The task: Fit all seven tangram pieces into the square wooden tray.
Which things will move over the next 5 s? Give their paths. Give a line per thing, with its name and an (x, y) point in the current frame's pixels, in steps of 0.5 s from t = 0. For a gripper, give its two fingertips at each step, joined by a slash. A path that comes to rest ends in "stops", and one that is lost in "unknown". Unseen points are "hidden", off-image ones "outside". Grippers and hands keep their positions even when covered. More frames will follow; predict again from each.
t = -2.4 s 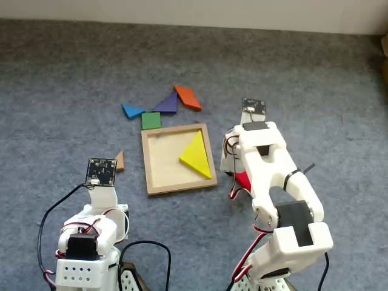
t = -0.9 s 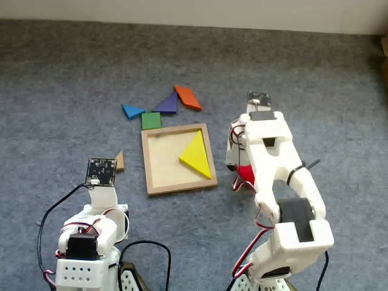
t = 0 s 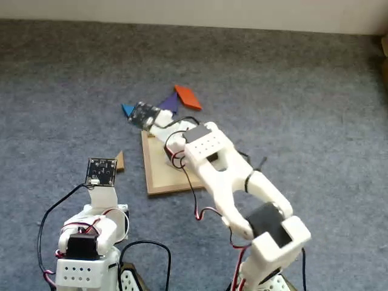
left gripper: (104, 209)/(113, 209) (104, 209)/(113, 209) (104, 209)/(113, 209) (104, 209)/(113, 209) (104, 209)/(113, 209) (104, 209)/(113, 209) (104, 209)/(113, 209) (104, 209)/(113, 209) (103, 204)/(113, 206) (102, 198)/(114, 201) (104, 188)/(118, 193)
right gripper: (181, 164)/(194, 149) (178, 160)/(182, 142) (175, 151)/(178, 133) (169, 151)/(181, 137) (171, 151)/(189, 139) (191, 161)/(210, 149) (237, 197)/(255, 189) (254, 212)/(269, 209) (257, 213)/(270, 211) (260, 211)/(270, 211) (262, 210)/(271, 210)

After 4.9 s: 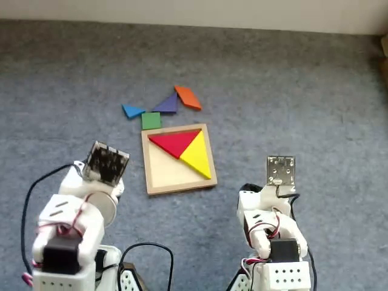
green square: (151, 121) (151, 121) (151, 121) (152, 121) (156, 121) (160, 121) (166, 134) (172, 160) (170, 169) stops
left gripper: (101, 193)/(114, 198) (115, 167)/(136, 173) (130, 142)/(159, 149) (143, 121)/(177, 130) (147, 120)/(176, 129) (150, 120)/(176, 128) (156, 133)/(179, 142) (162, 158)/(184, 170) (160, 167)/(184, 180) (152, 156)/(179, 170) (124, 151)/(152, 164)

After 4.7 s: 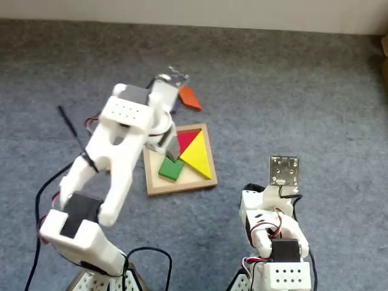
small tan triangle: (117, 164) (117, 164) (117, 164) (116, 164) (119, 162) (132, 158) (150, 161) (155, 160) stops
left gripper: (147, 149)/(175, 161) (109, 152)/(137, 166) (107, 157)/(135, 171) (106, 159)/(131, 173) (112, 159)/(132, 170) (125, 158)/(145, 164) (142, 162)/(162, 165) (145, 155)/(180, 150) (154, 164)/(182, 169) (152, 158)/(172, 162) (150, 153)/(164, 156)

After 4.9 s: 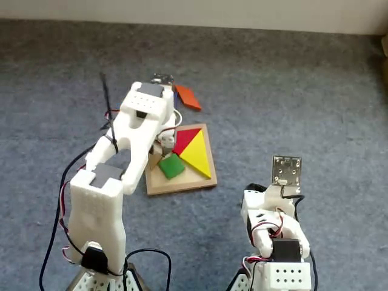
green square: (172, 166) (172, 167) (170, 166) (168, 163) (165, 160) stops
small tan triangle: (154, 158) (153, 159) (153, 158) (153, 154) (153, 150) (153, 147) hidden hidden hidden hidden hidden
orange parallelogram: (188, 98) (188, 98) (188, 98) (188, 98) (188, 98) (188, 98) (188, 98) (188, 98) hidden hidden (165, 97)
purple triangle: (167, 105) (167, 105) (167, 105) hidden hidden hidden (167, 105) hidden hidden (160, 112) (160, 112)
left gripper: (150, 153)/(165, 156) (148, 152)/(162, 155) (147, 160)/(160, 163) (150, 142)/(172, 145) (154, 123)/(184, 128) (157, 110)/(191, 114) (164, 104)/(193, 106) (170, 103)/(199, 103) (171, 104)/(197, 106) (170, 105)/(189, 109) (161, 98)/(179, 106)

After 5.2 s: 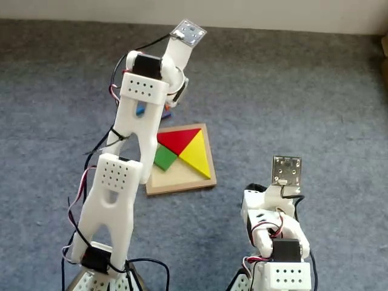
orange parallelogram: (165, 97) (170, 124) (175, 159) hidden (186, 185) (194, 201) (195, 202) (197, 201) (197, 196) (190, 185) (192, 205)
left gripper: (157, 96)/(175, 105) (162, 124)/(181, 136) (167, 158)/(185, 172) (168, 173)/(186, 187) (178, 181)/(196, 195) (180, 188)/(202, 203) (182, 198)/(198, 215) (184, 198)/(199, 214) (185, 192)/(201, 206) (175, 182)/(194, 198) (175, 180)/(191, 195)

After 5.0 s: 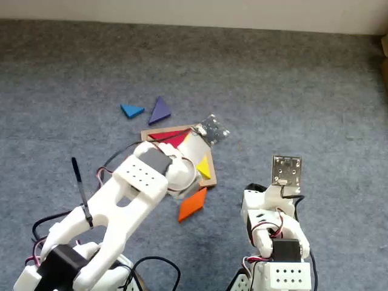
orange parallelogram: (192, 205) (192, 205) hidden hidden hidden hidden hidden hidden (189, 178) (186, 179) (184, 180)
left gripper: (175, 180)/(191, 195) (179, 196)/(196, 214) (181, 202)/(198, 222) (182, 201)/(200, 221) (185, 198)/(202, 218) (186, 188)/(203, 204) (185, 176)/(201, 190) (185, 176)/(201, 190) (178, 165)/(197, 176) (177, 168)/(192, 179) (176, 170)/(188, 181)

